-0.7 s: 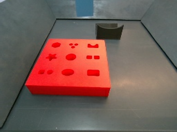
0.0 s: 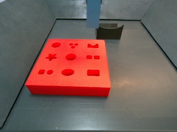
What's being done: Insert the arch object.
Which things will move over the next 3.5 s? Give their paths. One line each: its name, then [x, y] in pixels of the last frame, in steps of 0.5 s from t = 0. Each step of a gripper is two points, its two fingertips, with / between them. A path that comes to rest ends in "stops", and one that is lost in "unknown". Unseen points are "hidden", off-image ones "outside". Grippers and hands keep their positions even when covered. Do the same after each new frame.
blue arch block: [93, 12] [94, 22] [95, 30] [93, 32] [93, 32] [94, 35] [93, 39] [92, 43]
gripper: [100, 3]/[87, 3] [103, 18]/[91, 18] [100, 27]/[90, 27] [99, 30]/[88, 29] [99, 30]/[88, 29] [99, 33]/[89, 32] [98, 36]/[88, 35] [96, 42]/[87, 41]

